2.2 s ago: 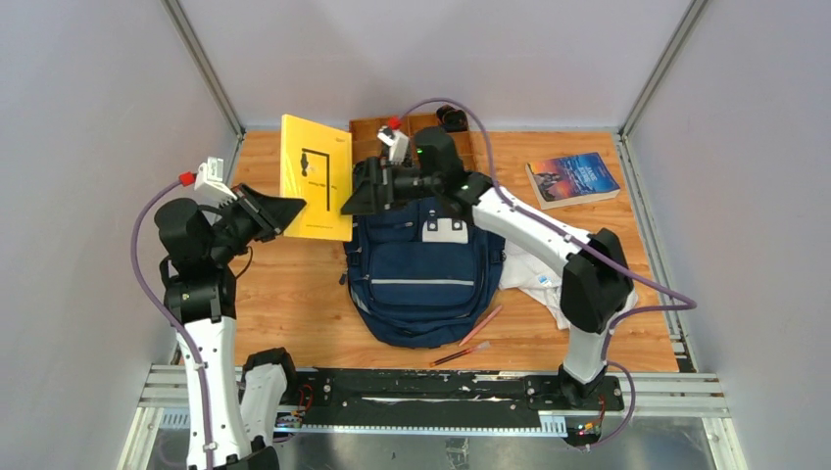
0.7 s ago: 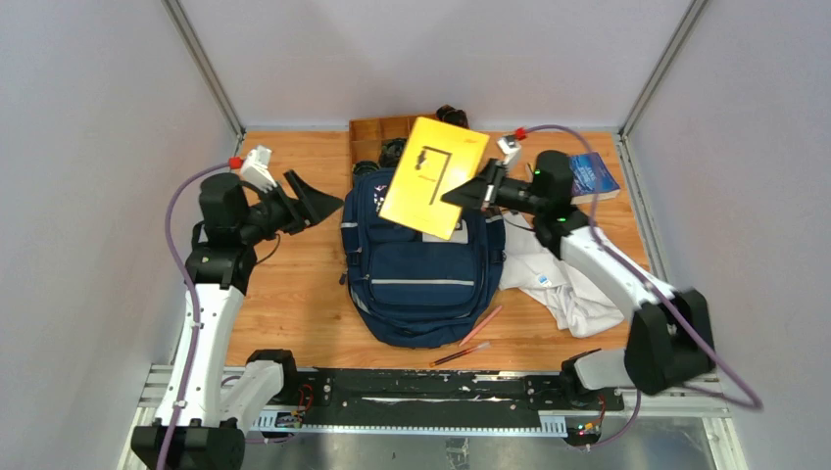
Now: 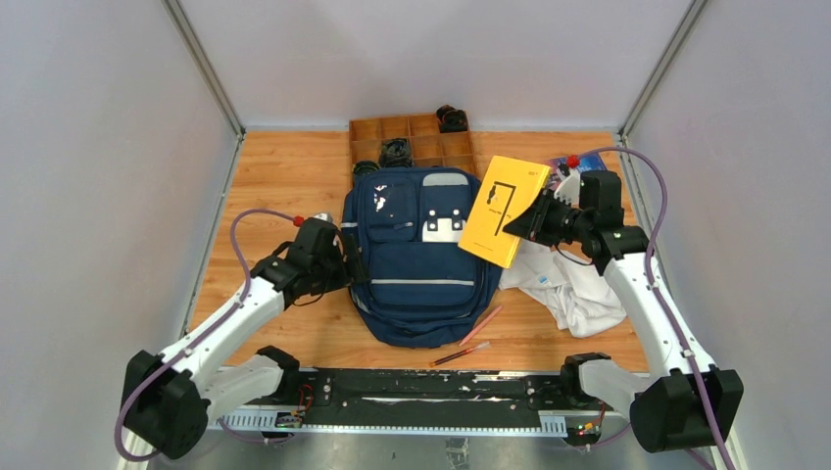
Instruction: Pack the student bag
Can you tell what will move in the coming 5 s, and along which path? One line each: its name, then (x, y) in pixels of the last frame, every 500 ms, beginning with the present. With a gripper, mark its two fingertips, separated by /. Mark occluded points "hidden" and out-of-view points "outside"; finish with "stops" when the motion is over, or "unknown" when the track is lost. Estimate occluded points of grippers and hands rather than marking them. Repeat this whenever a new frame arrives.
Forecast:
yellow book: (504, 212) (500, 217) (499, 218) (512, 219) (527, 220) (529, 222) (523, 221) (519, 221) (499, 227) (475, 233) (457, 256)
navy backpack: (421, 256) (421, 256) (419, 254) (402, 229) (383, 203) (295, 231) (320, 222) (334, 186) (313, 225) (294, 268) (292, 270)
robot's left gripper: (336, 284)/(367, 275) (348, 294)/(370, 280) (361, 279)/(361, 279) (376, 211)/(376, 211) (380, 156)/(380, 156) (281, 163)/(281, 163) (284, 139)/(284, 139) (283, 127)/(283, 127) (251, 237)/(280, 215) (215, 207)/(256, 186) (244, 207)/(287, 196)
robot's right gripper: (506, 228)/(509, 229) (503, 233)/(506, 234) (502, 234)/(504, 235) (505, 230)/(508, 231) (529, 237)/(533, 238) (527, 237)/(531, 239) (523, 235)/(527, 236) (520, 236)/(524, 237) (516, 238)/(519, 239) (485, 247)/(488, 248) (466, 265)/(469, 266)

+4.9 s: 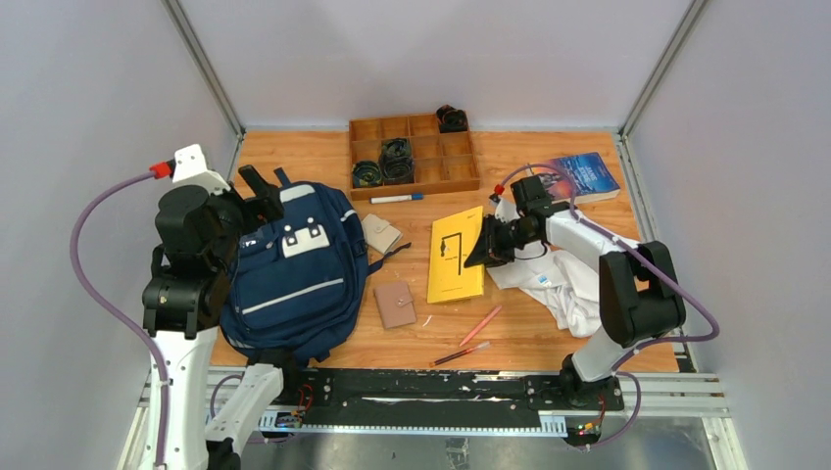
yellow book: (457, 256) (457, 256) (457, 256) (457, 256) (457, 256) (452, 249) (436, 229) (394, 257) (365, 251) (346, 273) (345, 274)
navy backpack: (293, 270) (288, 268) (284, 267) (284, 267) (283, 266) (292, 259) (322, 243) (321, 246) (329, 243) stops
robot's left gripper: (232, 202)/(276, 187) (306, 234)/(345, 246) (345, 272)/(365, 291) (349, 287)/(362, 305) (349, 291)/(358, 302) (355, 253)/(355, 253) (335, 184)/(335, 184) (341, 186)/(341, 186) (345, 189)/(345, 189) (352, 187)/(352, 187) (356, 187)/(356, 187)
robot's right gripper: (467, 266)/(470, 267) (467, 265)/(470, 266) (467, 265)/(471, 266) (467, 265)/(471, 266) (467, 265)/(471, 266) (469, 261)/(472, 262) (451, 243)/(453, 244) (408, 272)/(409, 272) (371, 258)/(375, 257) (405, 277)/(423, 278) (369, 282)/(381, 285)

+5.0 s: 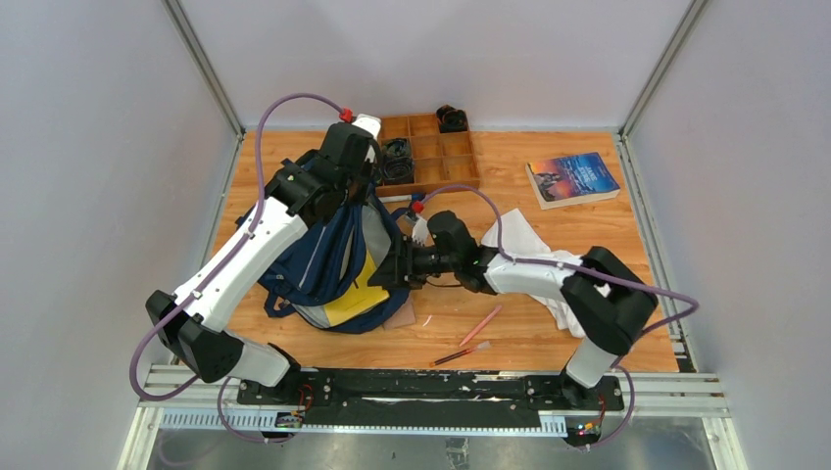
yellow book: (345, 274) (344, 273) (341, 273) (330, 268) (328, 267) (327, 267) hidden hidden (330, 270) hidden hidden
navy backpack: (328, 249) (328, 249) (328, 249) (321, 245) (319, 244) (318, 241) (319, 234) (321, 241) stops
robot's left gripper: (356, 187)/(356, 187) (357, 187)/(357, 187) (360, 189)/(360, 189) (364, 194)/(364, 194) (361, 194)/(361, 194) (360, 194)/(360, 194) (355, 199)/(355, 199) (362, 202)/(362, 202) (364, 199)/(364, 199) (370, 203)/(394, 214) (392, 210)/(414, 223)
robot's right gripper: (368, 284)/(381, 288) (371, 291)/(389, 297) (374, 292)/(388, 297) (358, 284)/(366, 287) (350, 279)/(366, 284) (349, 278)/(350, 278) (354, 248)/(354, 248) (352, 250)/(355, 251) (375, 244)/(387, 242) (534, 197)/(559, 214) (566, 187)/(579, 212)

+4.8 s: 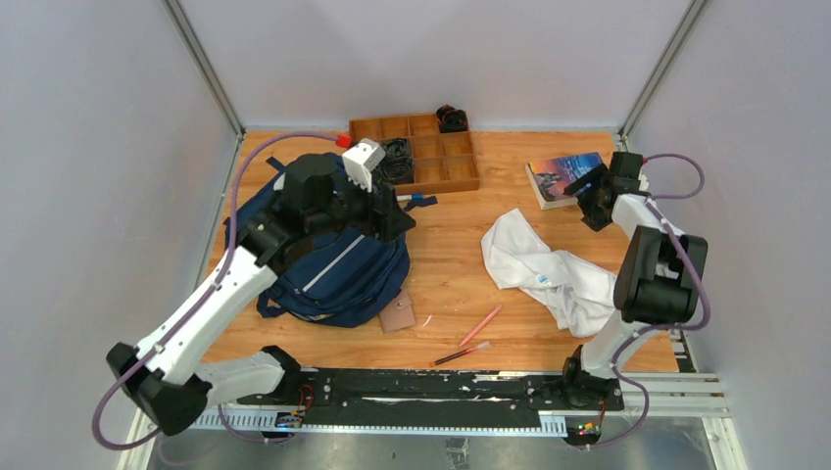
blue Jane Eyre paperback: (573, 179) (570, 176) (564, 171) (564, 174) (564, 174) (564, 174) (561, 170) (560, 178) (557, 201) (553, 214) (551, 209)
robot's left gripper: (391, 208)/(414, 221) (394, 217)/(416, 227) (394, 214)/(417, 224) (402, 215)/(426, 224) (401, 216)/(425, 224) (399, 217)/(424, 225) (397, 219)/(422, 228) (394, 220)/(420, 229) (397, 218)/(422, 228) (407, 218)/(430, 227) (406, 219)/(430, 228)
robot's right gripper: (566, 192)/(582, 216) (567, 180)/(576, 201) (572, 187)/(572, 187) (568, 188)/(568, 188) (557, 188)/(567, 206) (557, 192)/(564, 208) (566, 185)/(567, 186) (570, 187)/(570, 187) (561, 206)/(561, 206) (546, 216)/(566, 233) (550, 220)/(563, 240)

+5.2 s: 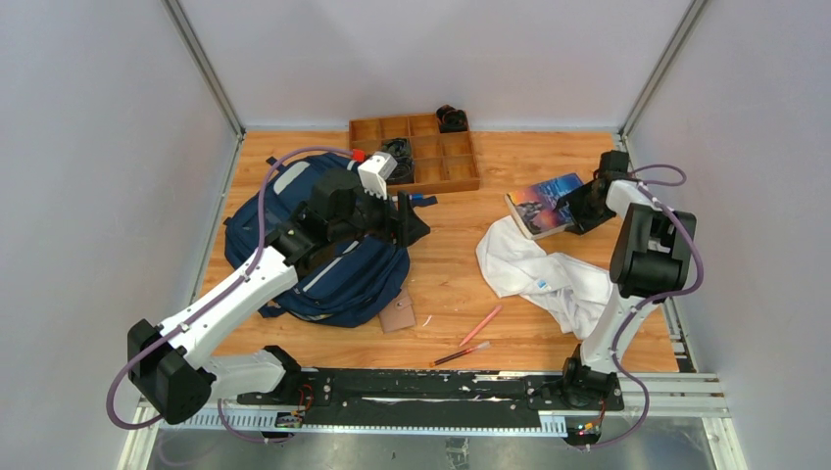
blue Jane Eyre paperback: (551, 205) (542, 188) (539, 196) (542, 212) (540, 221) (538, 223) (534, 220) (518, 211) (513, 217) (500, 222) (488, 225)
robot's left gripper: (406, 219)/(429, 228) (404, 219)/(428, 229) (402, 219)/(427, 230) (392, 211)/(424, 220) (396, 212)/(428, 218) (398, 212)/(430, 218) (399, 211)/(430, 218) (398, 216)/(429, 222) (396, 217)/(428, 221) (413, 222)/(442, 224) (442, 236)/(469, 231)
robot's right gripper: (557, 211)/(566, 228) (560, 199)/(560, 199) (555, 189)/(556, 189) (550, 182)/(550, 182) (546, 196)/(552, 202) (542, 230)/(566, 249) (544, 228)/(555, 237) (539, 218)/(540, 219) (532, 213)/(532, 214) (517, 215)/(518, 216) (510, 228)/(511, 229)

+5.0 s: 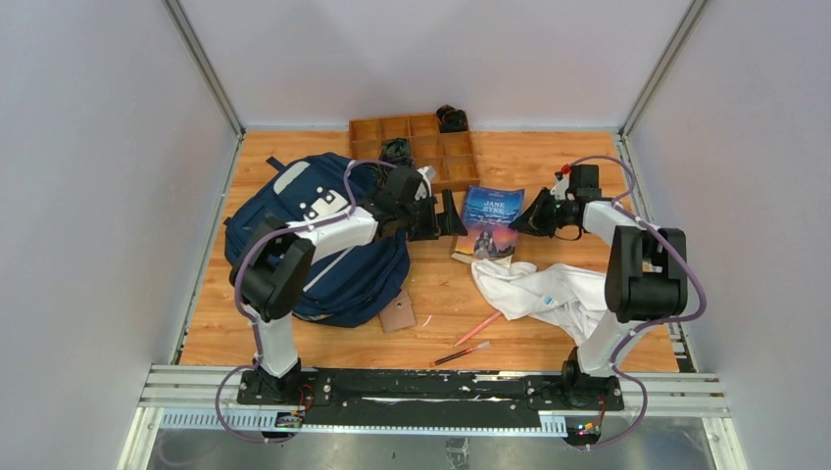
blue Jane Eyre paperback: (488, 225) (481, 226) (478, 225) (478, 223) (481, 220) (482, 220) (483, 221) (486, 223) (490, 235) stops
robot's left gripper: (440, 237)/(467, 233) (448, 242)/(473, 236) (449, 242)/(473, 237) (452, 243)/(471, 234) (462, 243)/(480, 229) (464, 247)/(480, 232) (463, 251)/(478, 237) (462, 249)/(479, 234) (467, 233)/(481, 220) (462, 239)/(478, 226) (452, 250)/(470, 239)
robot's right gripper: (510, 227)/(511, 227) (505, 234)/(514, 242) (500, 230)/(503, 233) (498, 226)/(500, 229) (497, 220)/(499, 223) (497, 219)/(499, 221) (502, 222)/(502, 222) (492, 216)/(492, 216) (490, 227)/(490, 227) (500, 233)/(514, 243) (503, 243)/(518, 252)

